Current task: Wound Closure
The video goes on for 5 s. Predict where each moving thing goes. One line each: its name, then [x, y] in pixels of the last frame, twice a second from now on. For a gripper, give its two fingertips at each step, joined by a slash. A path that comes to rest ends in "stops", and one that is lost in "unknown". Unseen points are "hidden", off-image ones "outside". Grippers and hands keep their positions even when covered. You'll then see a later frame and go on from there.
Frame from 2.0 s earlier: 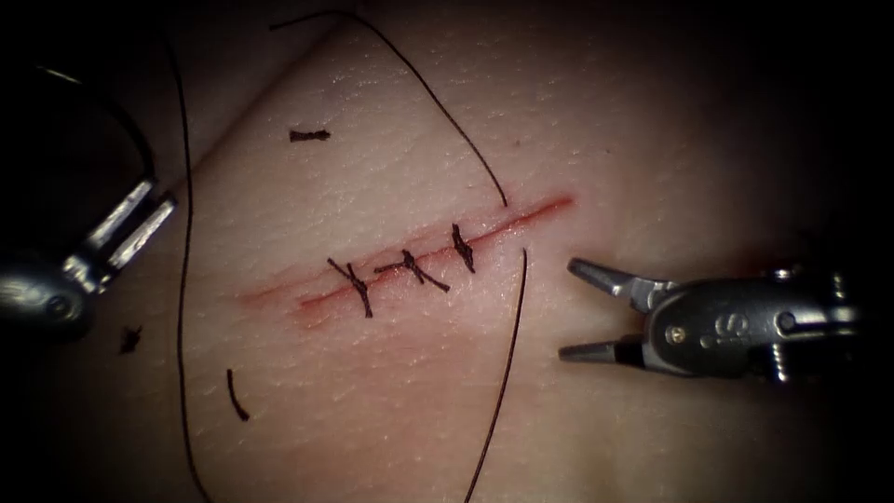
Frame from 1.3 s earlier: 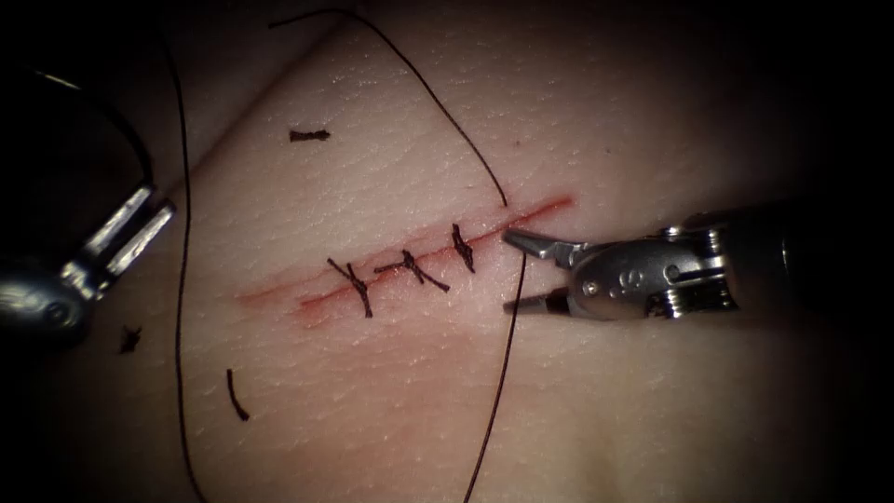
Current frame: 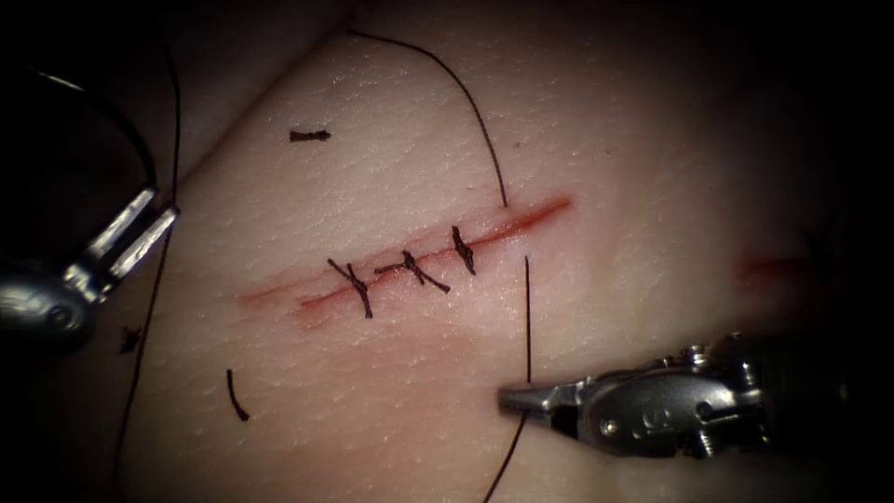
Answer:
curved suture needle: [121, 126] [123, 127] [123, 127] [123, 127] [126, 129] [130, 130] [127, 130] [125, 130] [124, 130] [129, 130] [174, 125]
black suture thread: [332, 282] [321, 302] [319, 308] [320, 311] [324, 313] [324, 313] [324, 313] [324, 313] [324, 312] [324, 309] [330, 301]
left gripper: [152, 190]/[176, 211] [155, 193]/[177, 212] [155, 193]/[177, 213] [156, 194]/[178, 214] [159, 196]/[182, 215] [162, 197]/[186, 217] [159, 197]/[183, 217] [157, 197]/[181, 218] [156, 197]/[180, 218] [160, 197]/[184, 217] [203, 197]/[224, 219]
right gripper: [499, 395]/[499, 404] [478, 501]/[478, 501] outside outside [645, 329]/[643, 418] [617, 138]/[596, 214] [561, 147]/[547, 199] [505, 156]/[498, 185] [462, 159]/[460, 169] [472, 139]/[470, 149] [493, 120]/[487, 147]

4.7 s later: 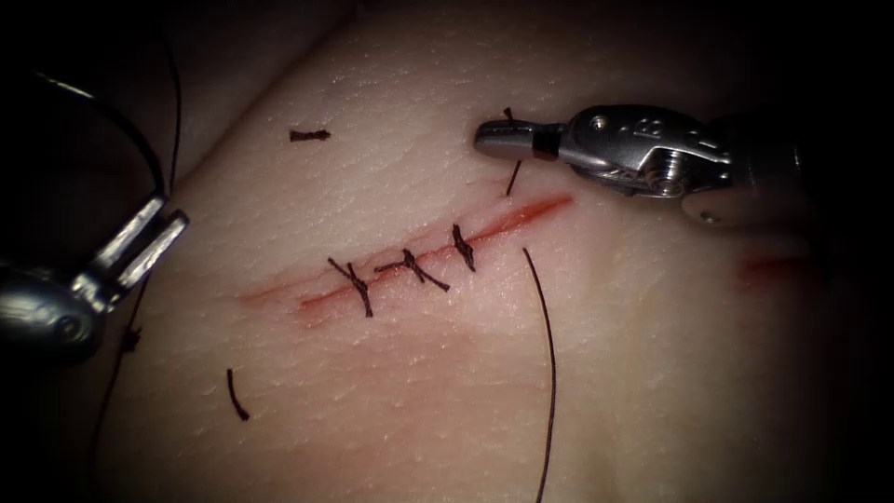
curved suture needle: [131, 130] [203, 122] [274, 115] [280, 145] [246, 131] [226, 139] [223, 151] stops
black suture thread: [324, 307] [334, 297] [344, 286] [346, 290] [341, 287] [333, 280] [318, 273] [309, 271] [309, 271] [318, 274] [326, 276]
left gripper: [162, 197]/[186, 217] [230, 198]/[249, 221] [298, 198]/[313, 225] [295, 205]/[302, 225] [257, 179]/[263, 197] [210, 140]/[238, 212] [158, 169]/[175, 218] [122, 220]/[122, 228] [102, 259]/[103, 266] [103, 317]/[107, 326] [103, 375]/[110, 386]
right gripper: [476, 131]/[474, 141] [504, 112]/[495, 150] [531, 92]/[517, 159] [540, 113]/[526, 183] [555, 137]/[542, 208] [582, 155]/[569, 225] [614, 167]/[603, 236] [624, 170]/[613, 239] [618, 170]/[606, 238] [611, 174]/[599, 243] [605, 177]/[592, 247]

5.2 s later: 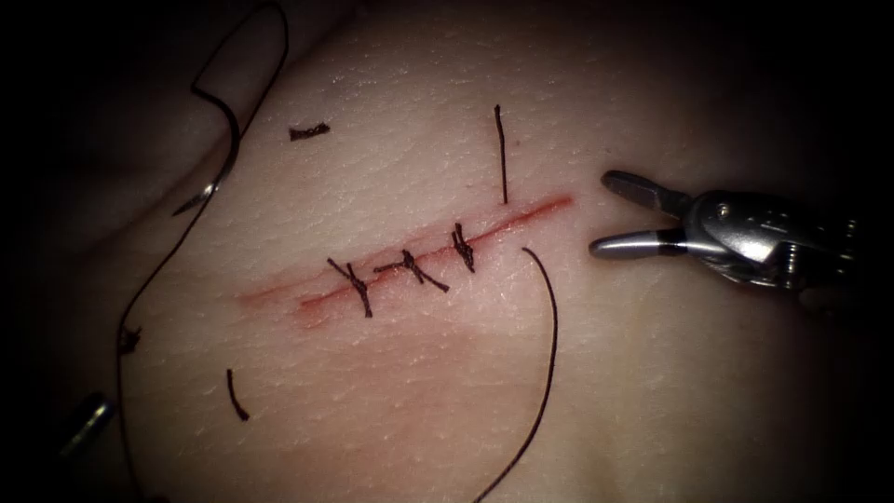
black suture thread: [330, 277] [330, 277] [330, 277] [330, 277] [330, 277] [330, 277] [328, 275] [317, 268] [308, 244] [320, 232] [346, 237]
left gripper: [103, 398]/[112, 409] [185, 426]/[192, 439] [266, 454]/[272, 468] [348, 482]/[352, 497] [350, 487]/[355, 499] [352, 491]/[359, 501] [354, 487]/[362, 497] [360, 450]/[364, 465] [369, 360]/[372, 379] [400, 307]/[404, 326] [445, 301]/[449, 321]
right gripper: [602, 179]/[590, 249] [596, 182]/[584, 253] [591, 185]/[578, 257] [585, 189]/[573, 261] [585, 194]/[573, 266] [585, 200]/[573, 271] [585, 204]/[573, 276] [585, 205]/[574, 277] [641, 196]/[635, 283] [651, 214]/[649, 293] [605, 255]/[603, 305]

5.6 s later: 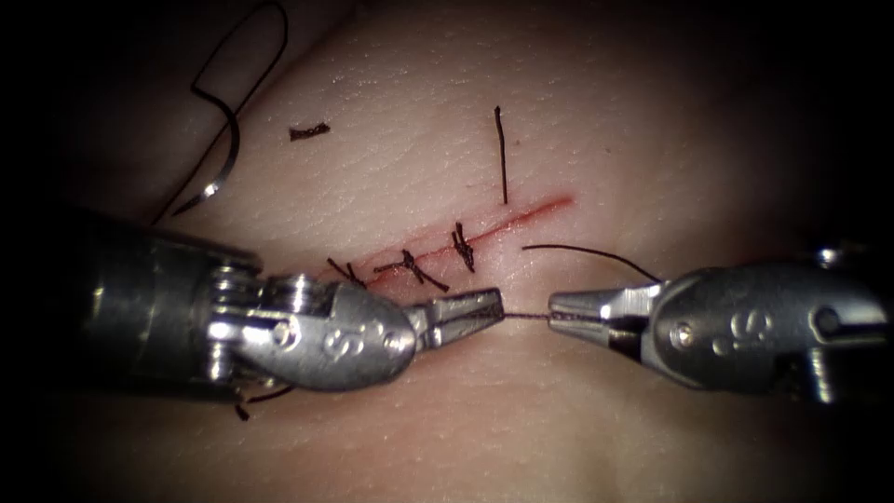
black suture thread: [377, 243] [386, 243] [391, 248] [391, 250] [391, 251] [382, 236] [372, 221] [367, 204] [391, 183] [391, 193] [383, 198]
left gripper: [499, 295]/[503, 314] [429, 235]/[476, 384] [370, 257]/[426, 413] [379, 298]/[419, 408] [388, 331]/[416, 407] [373, 292]/[388, 337] [355, 258]/[361, 277] [351, 228]/[357, 246] [425, 176]/[432, 194] [454, 213]/[462, 230] [459, 236]/[468, 254]
right gripper: [549, 303]/[549, 319] [565, 285]/[565, 302] [591, 282]/[591, 299] [596, 279]/[596, 297] [596, 275]/[596, 293] [597, 265]/[596, 335] [605, 230]/[605, 341] [611, 142]/[613, 231] [502, 215]/[500, 230] [454, 184]/[453, 199] [429, 153]/[423, 197]

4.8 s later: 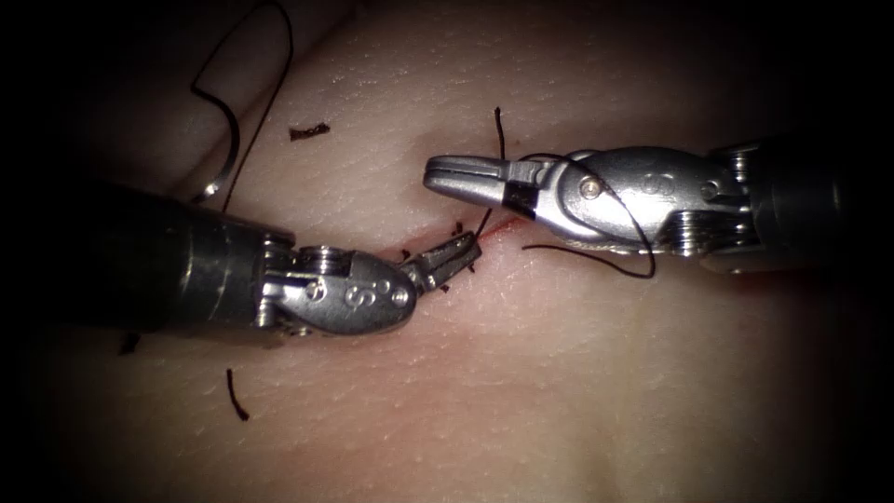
black suture thread: [391, 198] [372, 198] [370, 186] [375, 185] [387, 191] [390, 201] [389, 215] [393, 227] [393, 219] [389, 197] [382, 191]
left gripper: [472, 235]/[481, 251] [440, 239]/[450, 258] [437, 175]/[446, 196] [453, 157]/[460, 177] [483, 168]/[487, 187] [475, 204]/[478, 220] [455, 251]/[459, 265] [490, 282]/[493, 299] [499, 270]/[503, 289] [499, 247]/[503, 265] [488, 237]/[492, 255]
right gripper: [426, 166]/[425, 180] [434, 133]/[420, 222] [432, 173]/[426, 261] [431, 204]/[434, 292] [429, 229]/[442, 318] [435, 238]/[451, 319] [448, 226]/[459, 299] [472, 177]/[462, 256] [490, 145]/[467, 220] [489, 110]/[457, 179] [460, 110]/[449, 132]

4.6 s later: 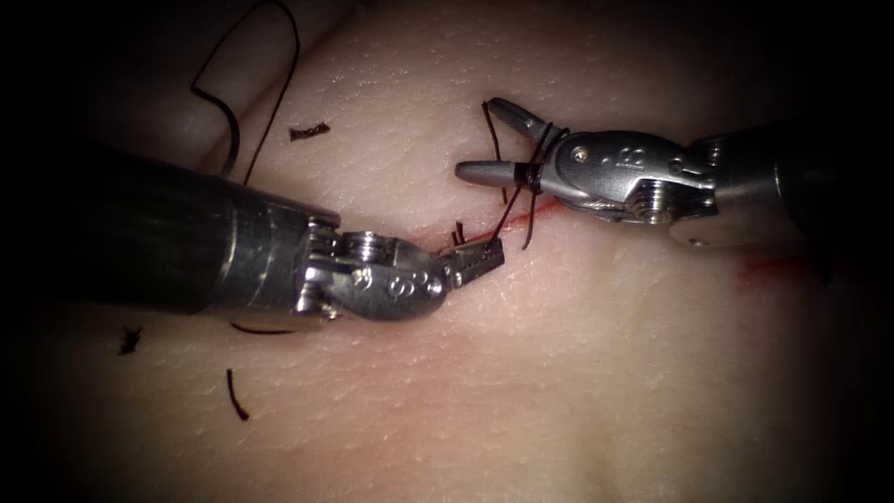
black suture thread: [388, 193] [380, 190] [358, 168] [364, 126] [381, 112] [410, 121] [432, 118] [440, 117] [444, 120] [438, 125] [414, 135]
left gripper: [499, 242]/[503, 260] [485, 236]/[489, 254] [411, 123]/[416, 140] [404, 35]/[409, 40] outside outside outside outside outside outside outside
right gripper: [489, 103]/[455, 170] [453, 112]/[447, 123] [485, 148]/[478, 161] [509, 205]/[501, 218] [523, 253]/[515, 268] [533, 309]/[525, 322] [534, 326]/[524, 340] [522, 326]/[513, 340] [523, 332]/[512, 345] [537, 322]/[520, 350] [559, 300]/[524, 364]

